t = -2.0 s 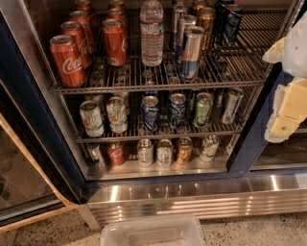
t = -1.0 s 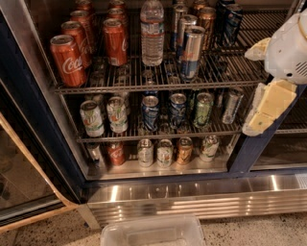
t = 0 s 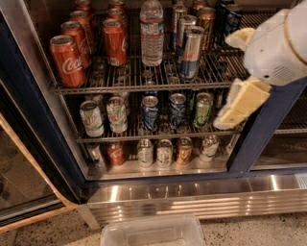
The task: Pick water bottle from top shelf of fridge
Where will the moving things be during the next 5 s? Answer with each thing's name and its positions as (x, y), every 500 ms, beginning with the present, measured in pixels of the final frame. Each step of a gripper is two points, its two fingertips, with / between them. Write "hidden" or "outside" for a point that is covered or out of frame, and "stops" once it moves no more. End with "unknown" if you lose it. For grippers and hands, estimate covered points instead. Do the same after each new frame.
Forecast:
silver and blue Red Bull can: (191, 53) (191, 53) (191, 53) hidden hidden (191, 53) hidden (195, 53) (204, 51) (209, 54) (214, 57)
robot gripper with yellow fingers: (217, 125)/(227, 40) (192, 109)/(204, 26) (167, 93)/(181, 12) (152, 97)/(172, 16) (136, 100)/(162, 20) (119, 94)/(152, 14) (111, 88)/(146, 5) (118, 89)/(162, 18) (143, 99)/(197, 47) (138, 96)/(193, 49) (133, 93)/(189, 51)

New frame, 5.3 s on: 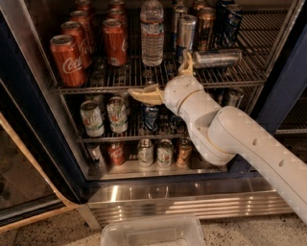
robot gripper with yellow fingers: (130, 91)/(186, 52) (123, 83)/(180, 44) (116, 75)/(174, 35) (110, 68)/(169, 29) (107, 65)/(169, 30) (118, 58)/(166, 33) (119, 59)/(169, 35) (116, 63)/(177, 35) (113, 62)/(180, 30) (111, 57)/(180, 22) (109, 55)/(179, 19)

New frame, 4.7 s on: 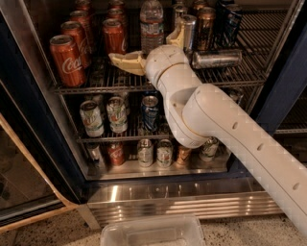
robot gripper with yellow fingers: (110, 55)/(180, 19) (111, 51)/(178, 17) (117, 40)/(175, 13) (121, 36)/(170, 16) (124, 34)/(166, 19) (128, 34)/(163, 22) (129, 33)/(162, 23) (127, 33)/(162, 22) (128, 33)/(164, 20) stops

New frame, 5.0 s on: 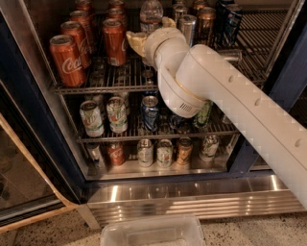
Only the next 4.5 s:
clear plastic water bottle: (152, 31) (152, 31) (152, 31) (152, 31) (152, 31) (150, 30) (150, 30) (149, 31) (145, 27) (142, 33)
robot gripper with yellow fingers: (128, 33)/(165, 18) (128, 32)/(166, 18) (128, 31)/(168, 18) (130, 29)/(167, 17) (131, 27)/(166, 17) (135, 25)/(163, 18) (136, 25)/(162, 18) (135, 24)/(162, 17) (130, 20)/(160, 13) (126, 24)/(159, 17)

